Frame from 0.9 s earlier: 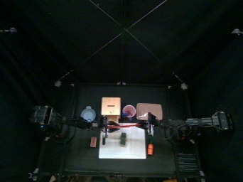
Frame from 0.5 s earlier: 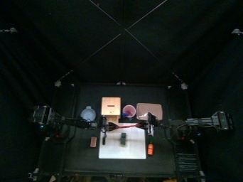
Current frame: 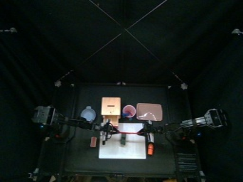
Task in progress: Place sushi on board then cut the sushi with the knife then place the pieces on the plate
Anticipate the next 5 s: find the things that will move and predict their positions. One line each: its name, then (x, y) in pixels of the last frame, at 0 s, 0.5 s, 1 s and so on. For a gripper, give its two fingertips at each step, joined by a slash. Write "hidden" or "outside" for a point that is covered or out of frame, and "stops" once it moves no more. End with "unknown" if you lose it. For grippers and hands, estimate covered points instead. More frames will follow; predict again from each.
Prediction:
red plastic knife: (126, 133) (126, 134) (127, 134) (127, 134) (127, 135) (127, 135) (126, 136) (126, 137) (126, 136) (126, 138) (126, 140)
robot's left gripper: (117, 129)/(117, 133) (117, 130)/(117, 134) (118, 131)/(117, 135) (118, 131)/(117, 135) (117, 131)/(117, 135) (117, 131)/(117, 135) (118, 132)/(117, 137) (117, 134)/(116, 138) (117, 133)/(116, 137) (117, 135)/(116, 139) (117, 135)/(115, 139)
robot's right gripper: (141, 137)/(141, 136) (141, 139)/(141, 137) (141, 138)/(141, 137) (141, 138)/(141, 137) (141, 138)/(141, 137) (141, 139)/(141, 137) (141, 140)/(141, 138) (141, 141)/(141, 139) (140, 139)/(140, 138) (141, 142)/(141, 141) (141, 143)/(141, 141)

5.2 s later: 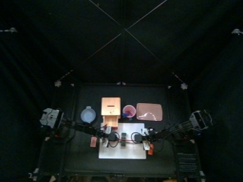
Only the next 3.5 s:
red plastic knife: (126, 140) (125, 140) (126, 142) (126, 144) (125, 145) (126, 144) (130, 144) (135, 144)
robot's left gripper: (116, 137)/(115, 142) (116, 136)/(115, 140) (117, 141)/(115, 145) (116, 142)/(115, 147) (116, 143)/(115, 147) (116, 143)/(115, 148) (119, 134)/(117, 143) (121, 131)/(119, 140)
robot's right gripper: (141, 144)/(141, 142) (140, 143)/(140, 142) (142, 145)/(141, 144) (142, 146)/(142, 145) (142, 147)/(141, 146) (141, 148)/(141, 146) (144, 144)/(144, 143) (152, 148)/(152, 147)

